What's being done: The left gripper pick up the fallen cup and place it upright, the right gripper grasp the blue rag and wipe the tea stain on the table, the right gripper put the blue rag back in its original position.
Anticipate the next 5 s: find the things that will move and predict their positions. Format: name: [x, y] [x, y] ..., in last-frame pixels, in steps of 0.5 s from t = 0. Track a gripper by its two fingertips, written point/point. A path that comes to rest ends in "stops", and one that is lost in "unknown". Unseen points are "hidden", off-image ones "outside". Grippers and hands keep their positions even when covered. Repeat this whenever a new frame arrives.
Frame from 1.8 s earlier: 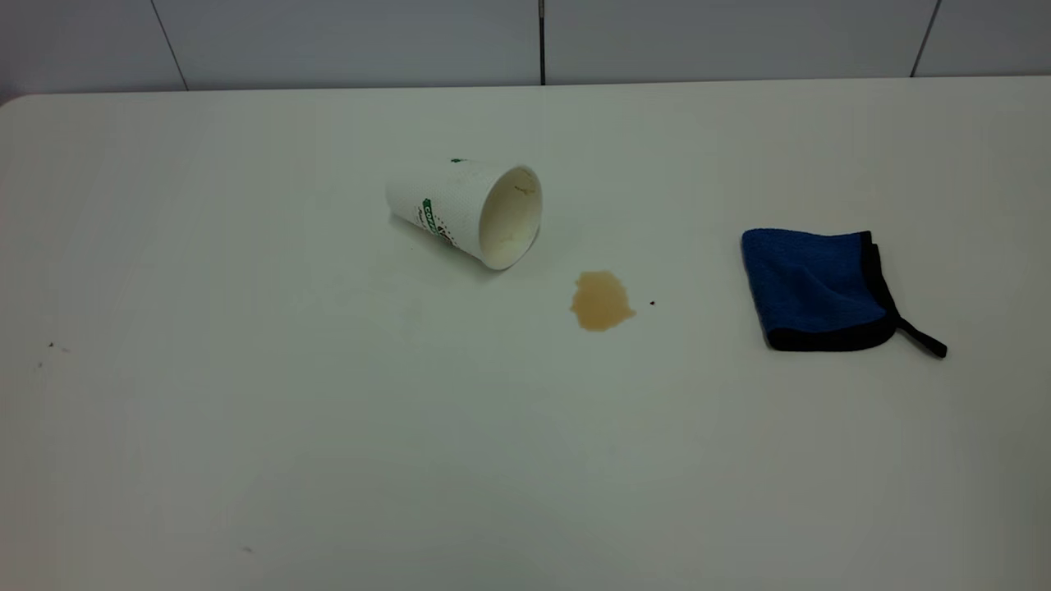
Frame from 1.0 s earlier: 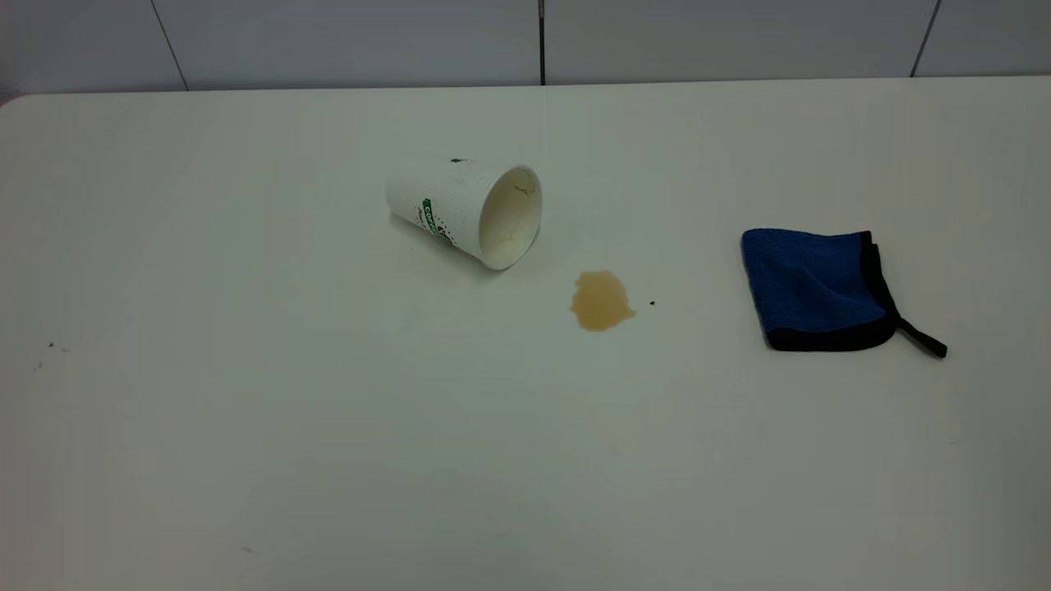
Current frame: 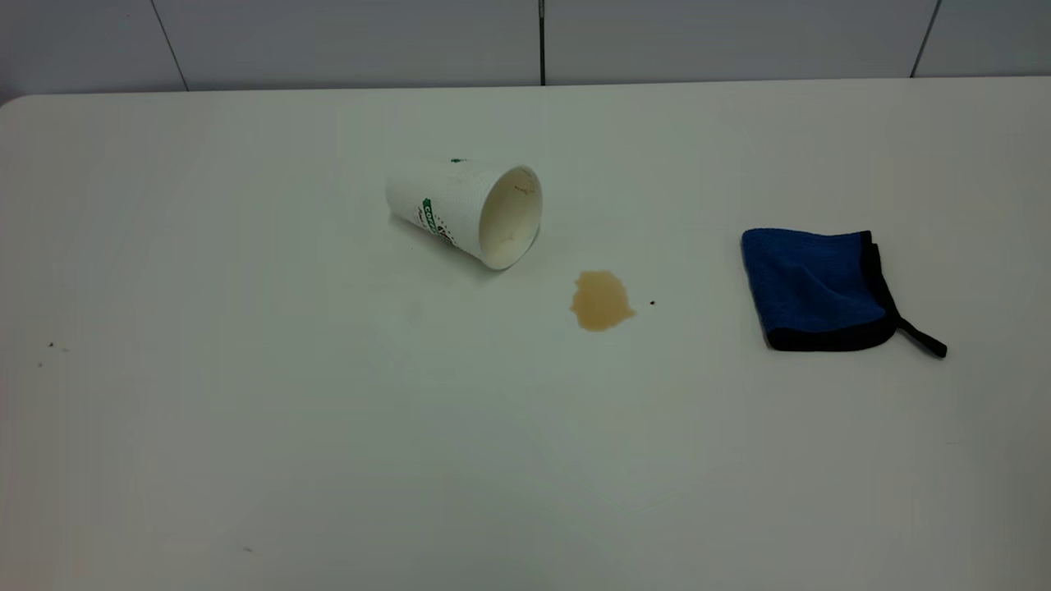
white paper cup: [466, 213] [466, 213] [466, 213] [466, 213] [466, 213] [464, 212] [459, 210] [455, 200] [453, 134] [416, 152] [411, 178]
robot's left gripper: outside outside [187, 86]/[263, 116] [486, 138]/[549, 167] [481, 120]/[538, 163] [474, 141]/[527, 185] [442, 161]/[490, 208] [439, 163]/[453, 177] [403, 92]/[403, 92] [362, 130]/[363, 130] [356, 153]/[357, 153]

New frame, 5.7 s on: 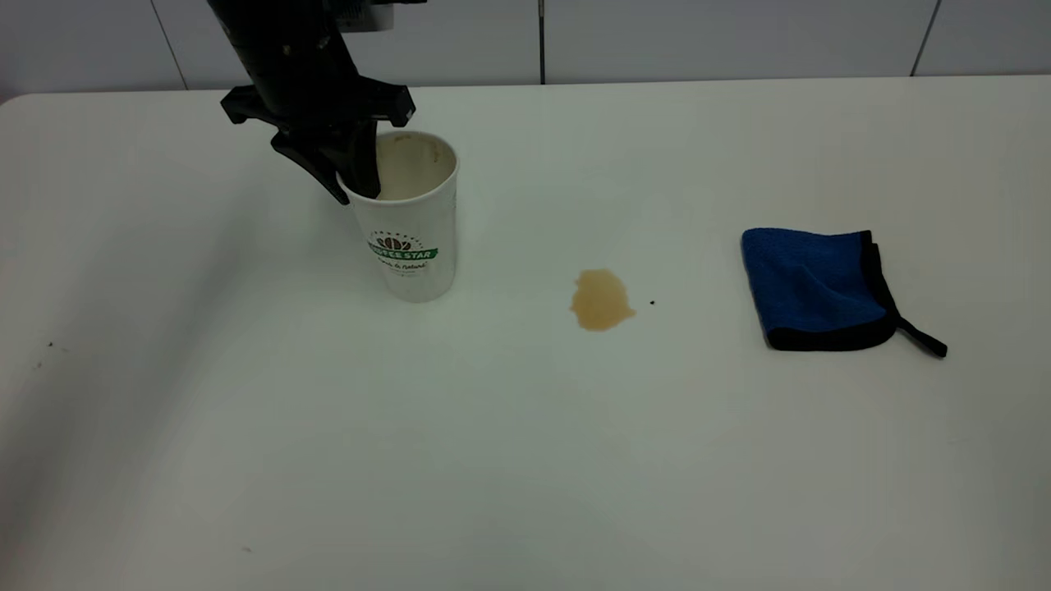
robot's left gripper: [353, 194]/[370, 195] [327, 110]/[380, 112] outside outside outside outside outside outside stops

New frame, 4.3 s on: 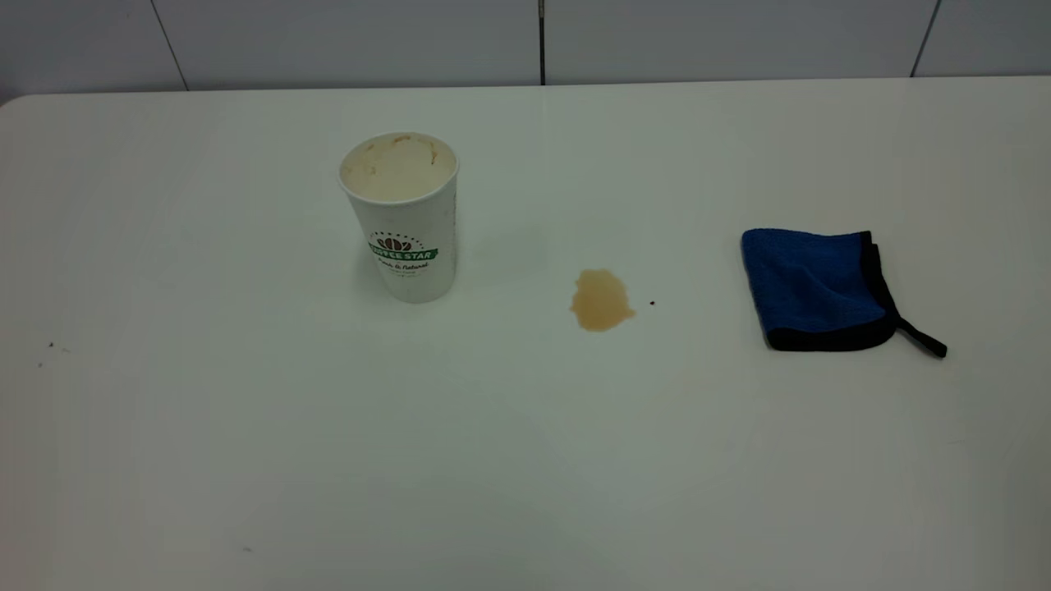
blue rag with black trim: [821, 291] [821, 291] [821, 291] [821, 291] [821, 291] [793, 286] [636, 289] [627, 359] [662, 299] [697, 316] [752, 300]
robot's right gripper: outside outside outside [854, 229]/[910, 212] [812, 270]/[862, 252] [783, 278]/[797, 271] [639, 270]/[645, 265] [596, 357]/[600, 352] [698, 263]/[704, 258] [651, 314]/[658, 309] [844, 257]/[852, 255]

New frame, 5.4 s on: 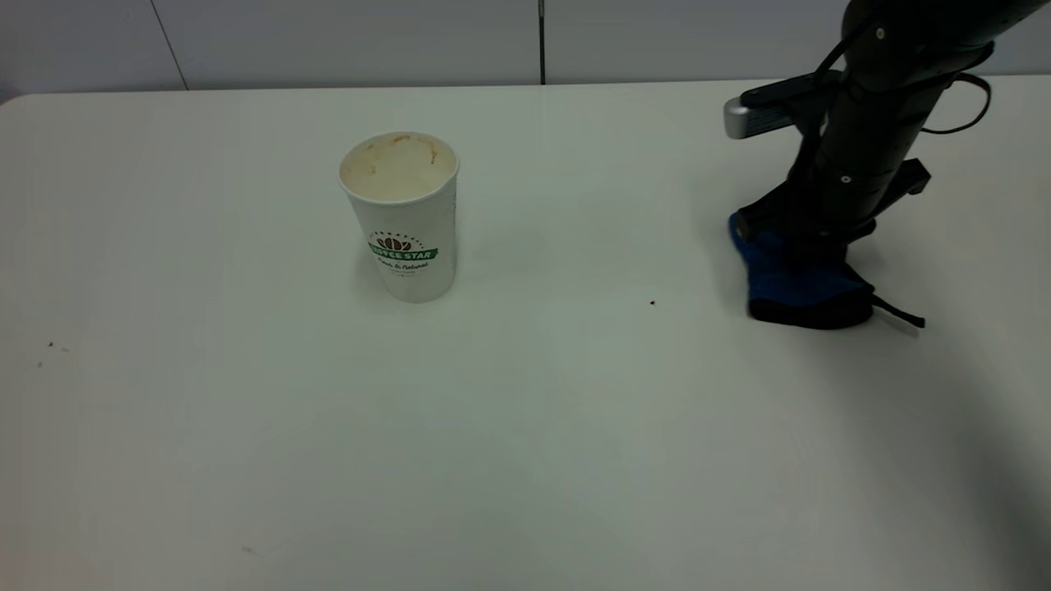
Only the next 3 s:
robot's right gripper: [801, 259]/[808, 256] [774, 239]/[817, 230] [870, 1]/outside outside outside outside outside

